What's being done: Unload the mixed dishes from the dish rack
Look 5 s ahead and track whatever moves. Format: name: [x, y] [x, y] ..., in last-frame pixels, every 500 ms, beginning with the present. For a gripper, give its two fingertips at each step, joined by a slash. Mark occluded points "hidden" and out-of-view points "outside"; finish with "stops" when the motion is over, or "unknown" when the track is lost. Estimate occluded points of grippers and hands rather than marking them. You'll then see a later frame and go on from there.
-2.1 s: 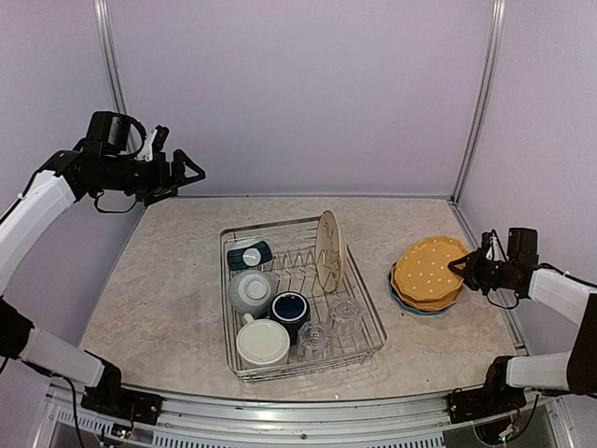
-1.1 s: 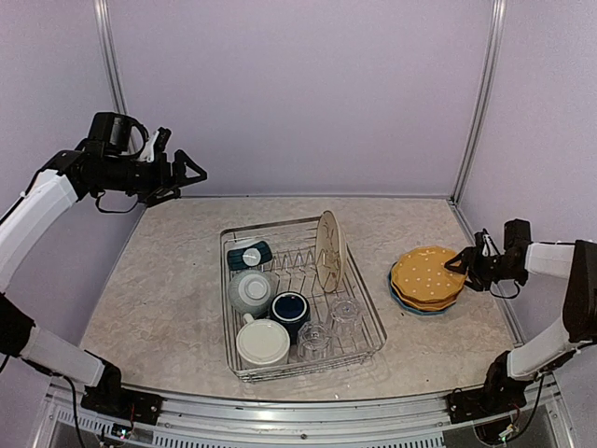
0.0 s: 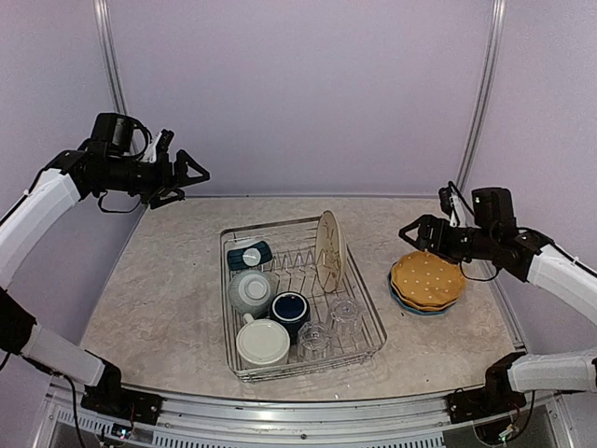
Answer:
cream floral plate: [330, 251] [330, 251] [330, 251] [330, 251] [330, 251] [341, 238] [358, 217] [427, 231] [440, 259] [433, 265] [433, 270]
robot's right gripper: [400, 233]/[425, 244] [319, 226]/[356, 227] [320, 246]/[354, 240] [332, 245]/[345, 242] [335, 241]/[339, 241] [346, 226]/[351, 224] [371, 203]/[377, 202] [456, 216]/[461, 217] [460, 258]/[462, 261] [454, 268]/[456, 271] [454, 267]/[460, 275]

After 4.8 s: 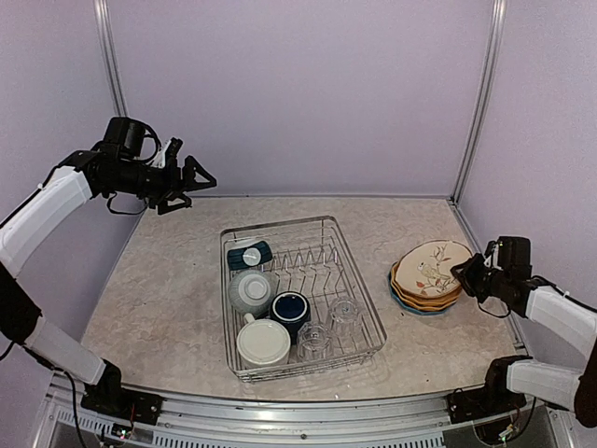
clear drinking glass: [345, 316] [345, 316] [345, 316] [345, 316] [345, 316] [345, 316] [345, 316] [345, 316] [346, 312] [343, 251] [311, 226]
robot's left gripper: [191, 201]/[215, 183] [199, 210]/[224, 193] [208, 223]/[235, 208] [207, 229]/[239, 221] [237, 222]/[272, 225] [240, 217]/[275, 218] [217, 198]/[250, 194] [219, 200]/[250, 196] [216, 201]/[246, 193] [225, 203]/[251, 191] [268, 222]/[271, 193]
robot's right gripper: [453, 268]/[457, 274] [457, 268]/[468, 280] [460, 248]/[483, 267] [449, 252]/[474, 268] [439, 256]/[465, 266] [371, 268]/[399, 262] [327, 309]/[356, 288] [329, 324]/[353, 304] [332, 320]/[353, 303] [333, 248]/[357, 240] [320, 210]/[332, 213]

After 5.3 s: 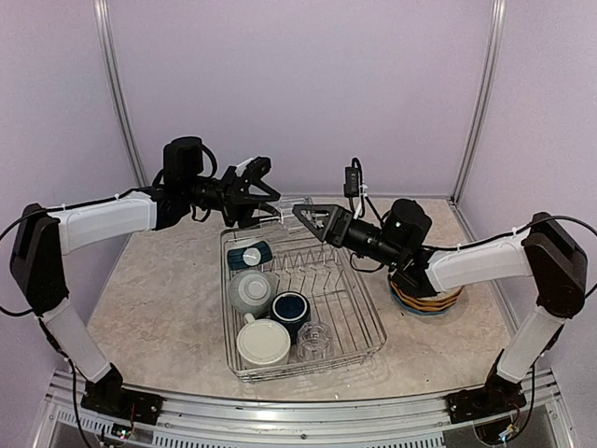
clear drinking glass: [286, 215] [277, 217] [202, 195] [149, 224] [140, 248] stops
clear drinking glass: [314, 342] [314, 342] [314, 342] [314, 342] [314, 342] [314, 342] [314, 342] [314, 342] [314, 342] [319, 338] [326, 315]
robot's left gripper: [280, 215]/[279, 198] [272, 205]/[272, 203] [198, 174]/[199, 173] [154, 225]/[155, 224] [148, 245]/[152, 243] [139, 241]/[158, 231] [150, 195]/[174, 179] [150, 186]/[173, 168] stops
robot's right gripper: [296, 209]/[302, 212] [291, 209]/[301, 212] [320, 204]/[346, 205] [335, 226]/[367, 222] [332, 241]/[365, 234] [296, 273]/[331, 254] [284, 313]/[316, 287] [295, 340]/[327, 312] [297, 351]/[326, 325] [302, 347]/[324, 328] [321, 323]/[345, 304]

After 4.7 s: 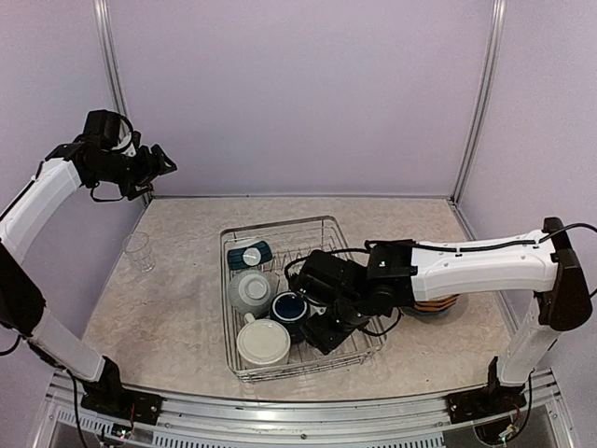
clear drinking glass: [322, 336] [329, 300] [342, 239] [311, 216] [277, 211] [242, 208] [208, 205] [144, 219] [116, 231] [128, 238] [135, 240]
robot's left gripper: [153, 186]/[176, 168] [162, 185]/[182, 165] [242, 193]/[244, 172] [285, 227]/[277, 209] [282, 219]/[277, 210] [277, 213]/[277, 211] [225, 188]/[226, 187] [129, 214]/[130, 213] [127, 228]/[129, 227] [133, 227]/[135, 225] [129, 233]/[143, 223]
robot's right gripper: [310, 341]/[332, 321] [317, 303]/[342, 286] [346, 235]/[367, 231] [314, 210]/[332, 206] [302, 212]/[314, 209] [308, 211]/[318, 212] [332, 213]/[357, 216] [339, 220]/[367, 219] [344, 219]/[373, 217] [341, 223]/[370, 221] [335, 226]/[365, 224]

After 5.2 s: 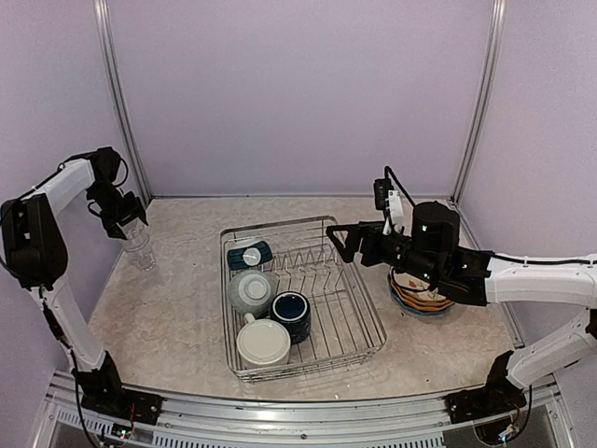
navy blue mug: [290, 316] [290, 316] [290, 316] [290, 316] [292, 316] [305, 316] [307, 315] stops
robot's left gripper: [127, 237]/[147, 224] [176, 222]/[211, 207] [183, 173]/[214, 158] [179, 174]/[202, 156] [187, 179]/[208, 160] [190, 182]/[212, 163] [195, 183]/[217, 165] [196, 185]/[218, 167] stops
robot's right gripper: [328, 230]/[359, 226] [296, 258]/[324, 244] [292, 274]/[320, 260] [284, 291]/[316, 276] [265, 313]/[300, 293] [287, 320]/[324, 300] [288, 311]/[326, 292] [293, 316]/[324, 291] [289, 316]/[317, 293] stops

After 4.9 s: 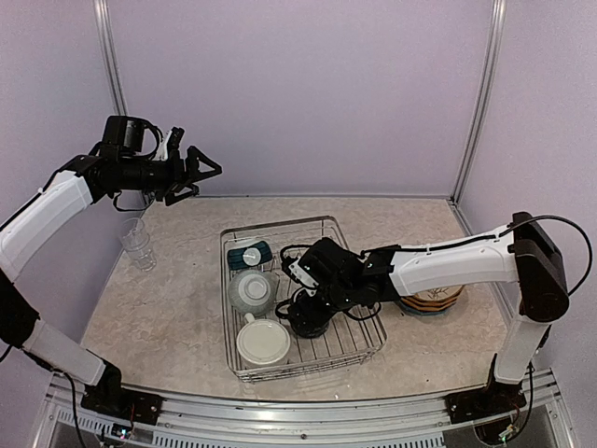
navy blue mug: [307, 313] [310, 304] [309, 262] [315, 228] [324, 202] [327, 195] [328, 196] [321, 202] [264, 203] [212, 212] [181, 223]
robot's left gripper: [198, 189]/[220, 170] [200, 190]/[221, 171] [207, 192]/[226, 171] [252, 201]/[261, 176] [289, 210]/[290, 193] [318, 200]/[318, 193] [323, 195]/[323, 194] [319, 196]/[319, 195] [269, 196]/[269, 195] [192, 184]/[193, 183] [194, 220]/[195, 219]
robot's right gripper: [291, 319]/[317, 297] [294, 309]/[322, 289] [300, 269]/[329, 258] [311, 210]/[327, 212] [322, 192]/[327, 196] [326, 186]/[326, 190] [329, 186]/[326, 192] [329, 187]/[329, 195] [338, 193]/[345, 203] [333, 209]/[348, 217] [324, 213]/[343, 220]

